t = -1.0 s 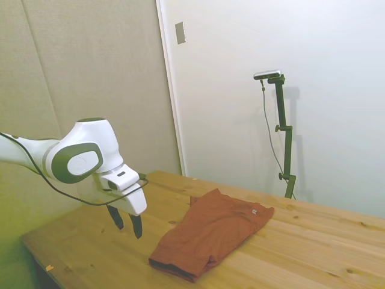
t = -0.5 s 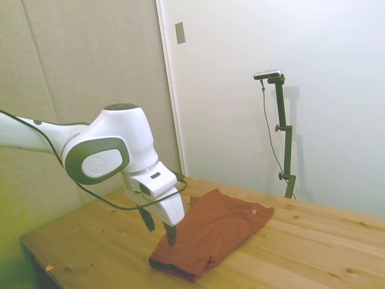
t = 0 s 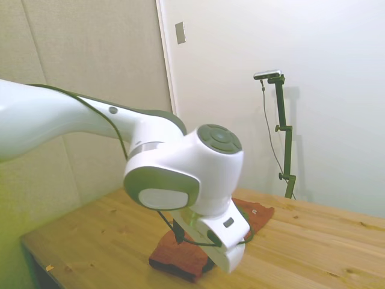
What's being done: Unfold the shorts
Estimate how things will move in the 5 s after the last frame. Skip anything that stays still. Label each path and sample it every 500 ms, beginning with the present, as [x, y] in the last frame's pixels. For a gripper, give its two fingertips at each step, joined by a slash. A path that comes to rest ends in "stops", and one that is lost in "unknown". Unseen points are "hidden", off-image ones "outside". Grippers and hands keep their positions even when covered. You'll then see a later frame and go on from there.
rust-red shorts: [208, 233] [208, 233] [207, 233] [207, 233] [206, 233] [205, 233] [204, 233] [199, 233] [194, 233] stops
gripper: [205, 268]/[182, 242] [206, 268]/[186, 242] [204, 272]/[187, 245] [196, 273]/[179, 246] [196, 273]/[186, 256] [193, 271]/[189, 264] [183, 241]/[183, 241] [154, 218]/[154, 218] [136, 222]/[136, 222] [133, 225]/[127, 221] [199, 219]/[185, 208]

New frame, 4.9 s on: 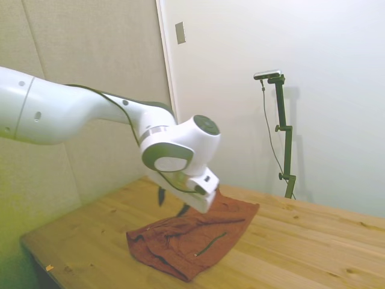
rust-red shorts: [193, 235] [193, 235] [193, 235] [193, 235] [193, 235] [193, 235] [193, 235] [194, 232] [193, 229] [190, 228] [188, 228]
gripper: [176, 215]/[163, 206] [248, 216]/[231, 201] [247, 218]/[236, 203] [242, 222]/[232, 207] [242, 223]/[234, 212] [240, 220]/[237, 215] [239, 216]/[239, 216] [224, 182]/[224, 182] [204, 169]/[204, 169] [192, 167]/[192, 167] [182, 170]/[182, 170]

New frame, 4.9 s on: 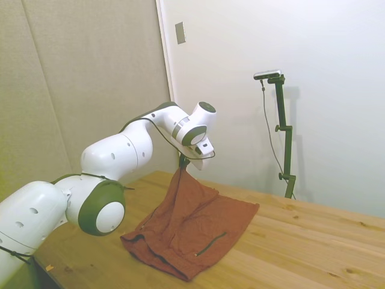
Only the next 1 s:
gripper: [183, 169]/[183, 169] [178, 174]/[176, 173] [197, 180]/[191, 175]

